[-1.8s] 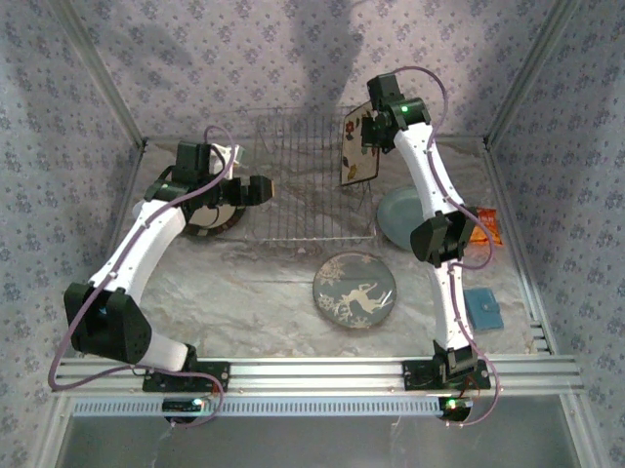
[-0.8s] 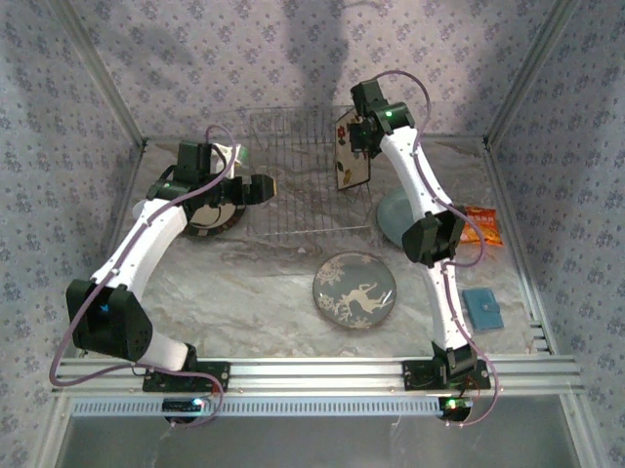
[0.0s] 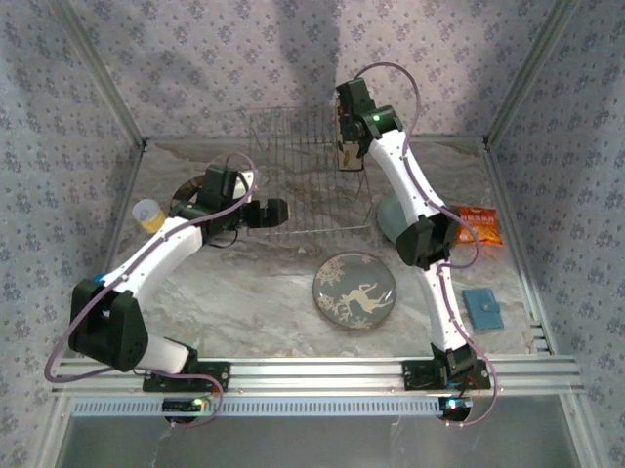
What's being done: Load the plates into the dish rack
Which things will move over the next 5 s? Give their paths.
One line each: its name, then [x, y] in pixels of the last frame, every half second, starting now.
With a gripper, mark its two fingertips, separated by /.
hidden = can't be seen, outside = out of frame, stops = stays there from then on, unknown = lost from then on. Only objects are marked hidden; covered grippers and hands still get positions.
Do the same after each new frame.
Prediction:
square floral plate: [351, 132] [349, 127] [348, 134] [348, 140] [350, 142] [352, 144] [353, 146] [353, 149] [353, 153] stops
robot's left gripper: [257, 215]/[286, 212] [257, 213]/[285, 209] [257, 213]/[285, 210] [254, 214]/[283, 211] [253, 214]/[281, 211] [252, 214]/[280, 210] [252, 215]/[280, 211] [249, 214]/[277, 210] [247, 209]/[274, 203] stops
robot's right gripper: [361, 128]/[364, 127] [359, 121]/[361, 121] [350, 132]/[352, 132] [354, 142]/[357, 142] [359, 143]/[361, 143] [361, 139]/[369, 142] [362, 135]/[377, 140] [374, 108]/[399, 119] [356, 115]/[385, 125] [343, 142]/[374, 148] [353, 152]/[386, 159]

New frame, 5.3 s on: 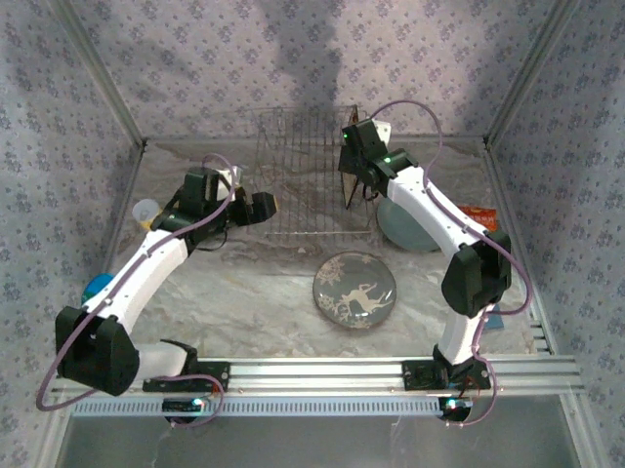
square floral plate: [353, 157] [353, 157] [353, 157] [353, 157] [353, 157] [352, 153] [351, 147] [351, 143] stops
robot's left gripper: [246, 211]/[273, 204] [241, 214]/[269, 208] [241, 215]/[269, 208] [240, 217]/[268, 210] [237, 219]/[265, 212] [234, 219]/[261, 211] stops
robot's right gripper: [353, 158]/[384, 164] [356, 163]/[375, 167] [363, 161]/[368, 162] [363, 160]/[366, 161] [362, 155]/[365, 156] [361, 149]/[364, 149] [360, 136]/[363, 136] [359, 138]/[362, 138] [359, 135]/[361, 136] stops

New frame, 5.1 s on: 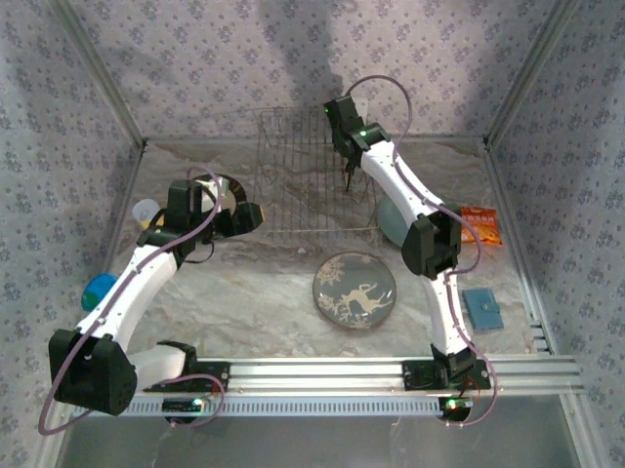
robot's left gripper: [233, 221]/[260, 214] [234, 221]/[261, 214] [234, 221]/[261, 214] [235, 221]/[261, 214] [235, 222]/[261, 215] [235, 222]/[261, 215] [204, 225]/[232, 209] [186, 247]/[204, 216] [191, 252]/[202, 221] [196, 249]/[204, 219] [199, 244]/[204, 217]
robot's right gripper: [356, 135]/[359, 135] [361, 138]/[363, 138] [362, 136]/[365, 137] [364, 128]/[366, 128] [360, 134]/[363, 134] [361, 122]/[377, 128] [365, 121]/[402, 134] [374, 201]/[411, 211] [386, 220]/[421, 231] [394, 227]/[427, 240] [396, 224]/[428, 237]

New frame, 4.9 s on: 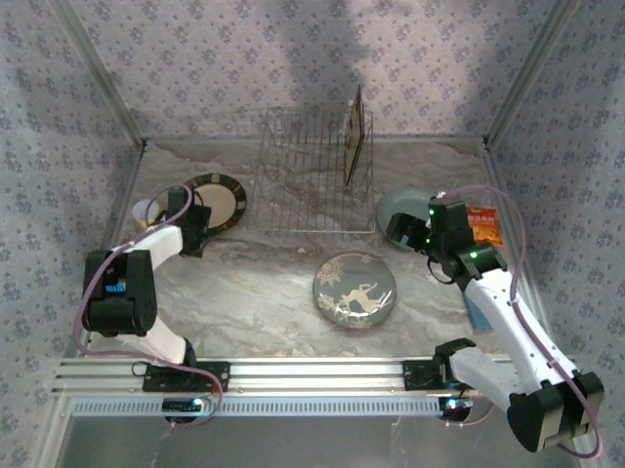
cream plate with dark striped rim: [210, 205] [210, 205] [210, 204] [212, 200] [216, 193] [219, 193] [228, 198] [221, 202] [214, 206] [205, 195] [200, 181]
robot's left gripper: [198, 244]/[203, 216] [201, 241]/[204, 221] [202, 241]/[204, 223] [205, 228]/[206, 223] [205, 218]/[206, 214] [202, 209]/[203, 208] [208, 211]/[208, 210] [202, 210]/[203, 209] [191, 213]/[191, 212] [181, 203]/[182, 203] [171, 189]/[172, 188]

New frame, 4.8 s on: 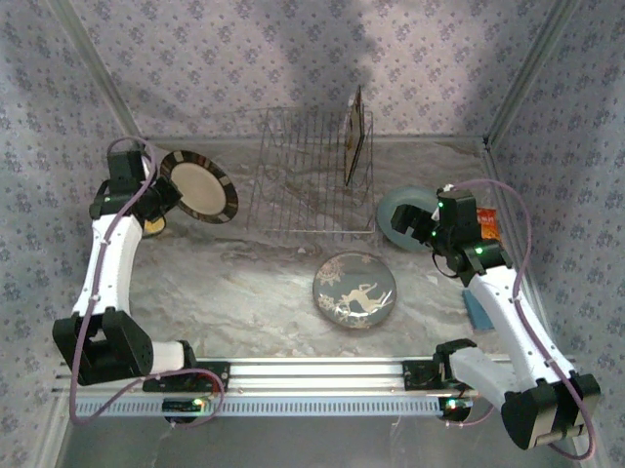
cream plate with dark striped rim: [198, 187] [203, 171] [246, 165] [280, 165] [299, 171] [311, 176] [311, 176] [310, 175] [310, 175] [310, 180] [317, 189]
robot's left gripper: [173, 195]/[174, 194] [175, 179]/[176, 178] [205, 163]/[205, 163] [250, 166]/[250, 165] [269, 171]/[269, 171] [272, 173]/[273, 172] [273, 173]/[274, 173] [273, 173]/[274, 173] [271, 172]/[271, 172] [263, 174]/[270, 170] [253, 178]/[269, 172]
robot's right gripper: [399, 215]/[432, 229] [397, 214]/[429, 227] [382, 208]/[411, 219] [369, 197]/[390, 206] [358, 190]/[374, 197] [344, 175]/[359, 181] [342, 175]/[350, 179] [345, 174]/[348, 176] [346, 174]/[346, 174] [345, 178]/[346, 178] [351, 184]/[351, 184]

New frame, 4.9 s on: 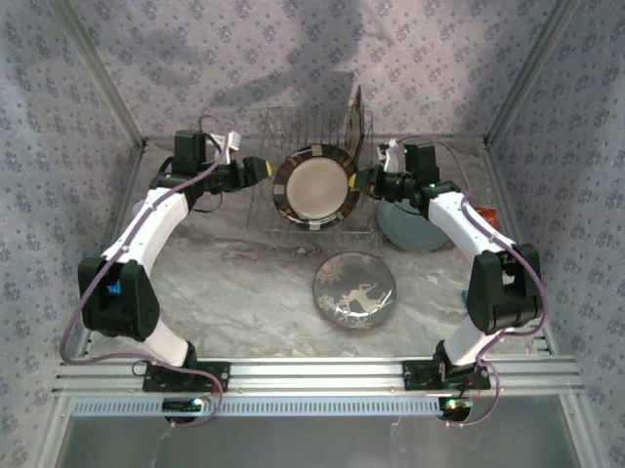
cream plate with dark striped rim: [317, 187] [317, 195] [321, 176] [324, 157] [328, 140] [330, 133] [329, 132] [329, 135] [329, 138] [328, 141] [326, 143]
robot's left gripper: [255, 177]/[270, 171] [242, 180]/[265, 174] [221, 170]/[250, 166] [218, 186]/[248, 182] [208, 187]/[240, 182] stops
robot's right gripper: [350, 182]/[351, 182] [348, 188]/[349, 188] [351, 169]/[352, 169] [342, 144]/[343, 145] [343, 128]/[344, 128] [349, 120]/[350, 120] [345, 124]/[346, 124] [344, 123]/[345, 123] [340, 128]/[341, 128] [335, 131]/[336, 132] [330, 133]/[331, 133]

